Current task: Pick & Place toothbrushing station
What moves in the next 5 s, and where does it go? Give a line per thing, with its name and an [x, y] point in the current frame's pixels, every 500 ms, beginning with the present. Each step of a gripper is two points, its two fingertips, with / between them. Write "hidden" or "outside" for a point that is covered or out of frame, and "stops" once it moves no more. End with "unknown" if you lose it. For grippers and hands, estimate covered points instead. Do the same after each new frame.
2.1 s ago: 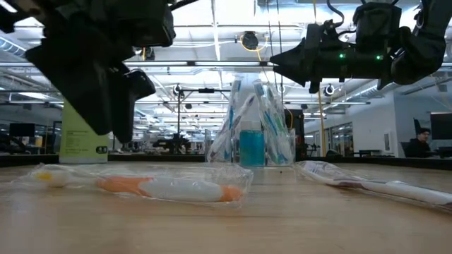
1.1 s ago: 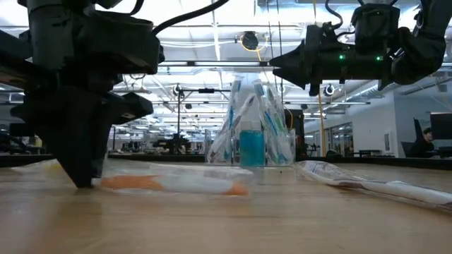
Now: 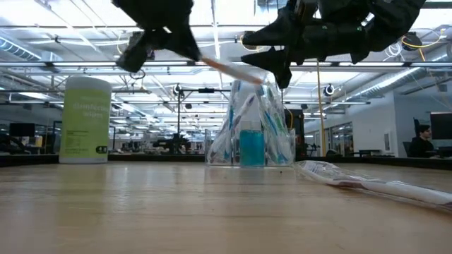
wrapped orange and white toothbrush: [225, 68] [247, 55] [249, 55] [251, 54] [251, 65] [252, 68] [252, 69] [251, 70] [252, 39] [252, 33] [250, 37]
robot's left gripper: [197, 57]/[196, 59] [223, 55]/[223, 56] [226, 53]/[225, 54] [228, 52]/[227, 53] [227, 52]/[225, 55] [227, 52]/[226, 55] [229, 48]/[226, 57] [224, 7]/[224, 13] [184, 7]/outside outside [222, 19]/[223, 11]
robot's right gripper: [243, 43]/[242, 59] [245, 52]/[245, 69] [241, 41]/[242, 58] [228, 46]/[230, 65] [228, 53]/[228, 61] [229, 60]/[229, 63] [229, 62]/[229, 65] [229, 63]/[229, 65] [229, 26]/[228, 29] [231, 9]/[230, 13] [229, 17]/[228, 20]

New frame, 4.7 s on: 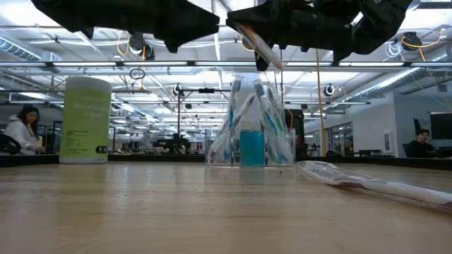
wrapped orange and white toothbrush: [251, 36] [250, 38] [245, 39] [240, 38] [235, 39] [232, 49] [227, 67] [223, 82] [218, 98] [215, 113] [214, 121]
robot's left gripper: [217, 24]/[217, 16] [223, 13]/[223, 4] [224, 13]/[224, 4] [224, 15]/[224, 6] [224, 15]/[224, 12] [224, 28]/[224, 27] [220, 48]/[221, 48] [214, 61]/[214, 60] [211, 66]/[212, 66] [220, 96]/[220, 96] [218, 107]/[220, 107]
robot's right gripper: [229, 16]/[228, 18] [229, 19]/[228, 21] [227, 27]/[226, 29] [218, 20]/[218, 23] [216, 20]/[216, 23] [216, 32]/[217, 40] [232, 47]/[233, 56] [256, 44]/[256, 53] stops

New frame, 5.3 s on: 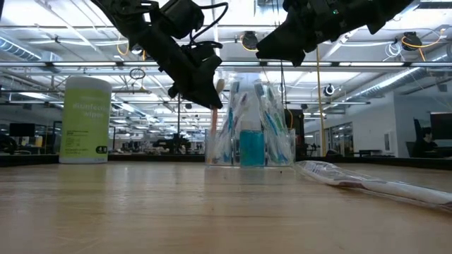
wrapped purple and white toothbrush: [376, 186] [376, 186] [376, 186] [376, 186] [376, 186] [376, 186] [377, 186] [373, 185] [365, 184] [350, 170] [321, 118]
robot's left gripper: [217, 108]/[221, 107] [212, 107]/[221, 105] [194, 78]/[200, 75] [166, 54]/[168, 49] [158, 57]/[158, 54] stops
robot's right gripper: [258, 47]/[258, 55] [258, 47]/[258, 55] [259, 49]/[259, 57] [262, 17]/[256, 31] outside [337, 78]/[341, 98] [332, 149]/[340, 162] [305, 155]/[314, 166] [291, 165]/[297, 175] [291, 173]/[291, 174] [268, 90]/[268, 90]

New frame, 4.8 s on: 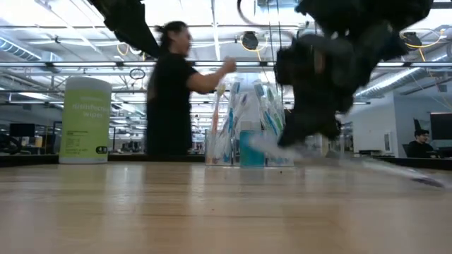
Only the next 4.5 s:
wrapped purple and white toothbrush: [349, 163] [279, 52] [284, 79] [281, 93] [280, 105] [280, 114] [280, 122] stops
robot's left gripper: [160, 57]/[161, 54] [160, 57]/[161, 54] [160, 57]/[161, 54] [160, 57]/[161, 55] [160, 57]/[161, 55] [160, 57]/[161, 55] [160, 57]/[161, 55] [146, 41]/[146, 38] [106, 17]/[101, 10] [81, 11]/[71, 3]
robot's right gripper: [282, 147]/[282, 147] [265, 30]/[265, 30] [278, 53]/[278, 53] [281, 64]/[281, 64] [278, 84]/[278, 84] [280, 101]/[280, 101] [277, 106]/[279, 106] [289, 53]/[289, 57] [337, 40]/[333, 44] [367, 33]/[362, 36]

